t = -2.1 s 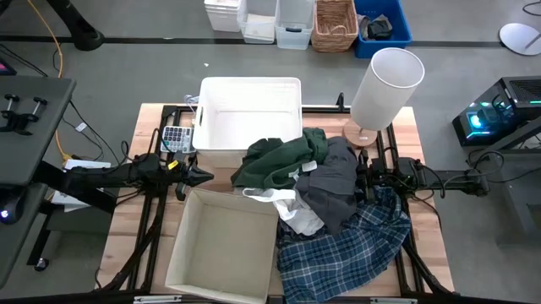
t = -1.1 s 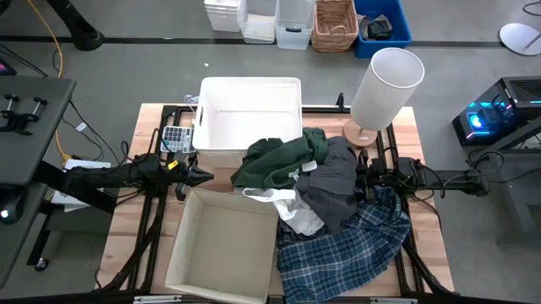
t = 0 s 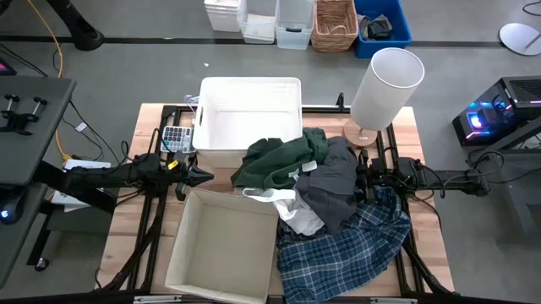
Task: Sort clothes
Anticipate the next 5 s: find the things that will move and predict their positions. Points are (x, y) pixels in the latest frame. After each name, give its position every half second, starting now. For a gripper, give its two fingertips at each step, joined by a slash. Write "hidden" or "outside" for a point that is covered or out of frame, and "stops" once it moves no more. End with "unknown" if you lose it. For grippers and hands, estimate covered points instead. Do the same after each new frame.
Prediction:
dark gray shorts: (329, 184) (337, 185) (346, 187) (353, 187) stops
right gripper: (333, 176)/(333, 178) (340, 165)/(340, 168) (346, 155)/(346, 158) (352, 149)/(352, 151) (352, 159)/(352, 161) (352, 161)/(352, 163) (352, 162)/(352, 165) (352, 163)/(352, 165) (351, 166)/(352, 168) (347, 178)/(350, 182) (334, 180)/(343, 201)

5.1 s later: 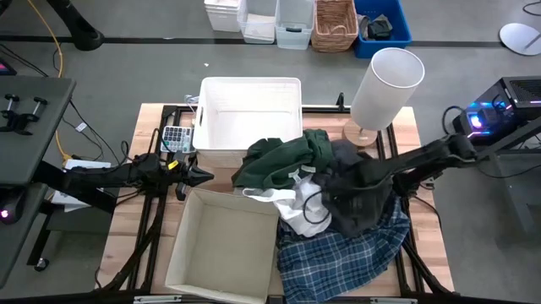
dark gray shorts: (353, 187) (351, 186) (343, 159) (311, 209) (276, 214) (247, 235) (243, 237) (238, 237) (238, 237) (238, 237) (234, 241)
right gripper: (331, 180)/(341, 205) (342, 186)/(344, 190) (362, 138)/(362, 142) (342, 135)/(344, 139) (271, 163)/(273, 167) (207, 216)/(208, 219) (214, 243)/(221, 260) (275, 202)/(279, 225) (287, 166)/(291, 194) (286, 174)/(293, 193) (269, 207)/(272, 211)

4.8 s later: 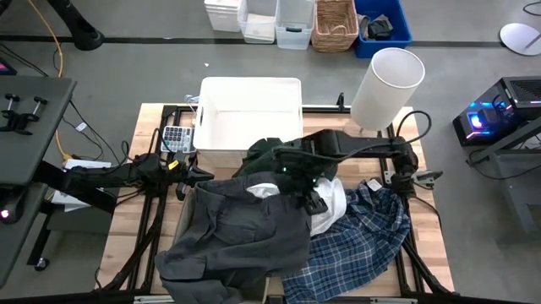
dark gray shorts: (238, 237) (228, 247) (229, 252) stops
dark green garment: (286, 161) (286, 161) (286, 161) (286, 161) (286, 161) (286, 161) (286, 161) (285, 161) (282, 160) (290, 157) (254, 192)
right gripper: (285, 187)/(288, 193) (245, 236)/(249, 240) (225, 250)/(228, 253) (227, 255)/(233, 267) (229, 232)/(238, 253) (289, 135)/(291, 164) (307, 137)/(307, 168) (318, 142)/(316, 169) (306, 153)/(306, 158) (324, 141)/(325, 145) (281, 170)/(282, 174)

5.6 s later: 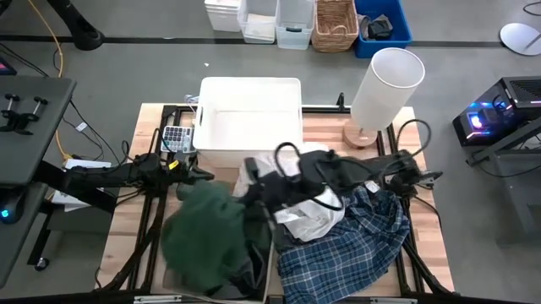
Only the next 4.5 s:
dark green garment: (210, 234) (216, 238) (223, 242) (227, 245) stops
blue plaid shorts: (341, 246) (341, 246) (341, 246) (341, 246) (341, 246) (341, 246) (332, 258) (328, 262) (302, 145) (223, 230)
right gripper: (230, 205)/(232, 209) (231, 211)/(235, 222) (231, 216)/(237, 235) (259, 197)/(267, 222) (329, 193)/(340, 218) (334, 232)/(351, 251) (330, 247)/(334, 251) (341, 246)/(341, 250) (347, 165)/(347, 169) (238, 213)/(239, 217)

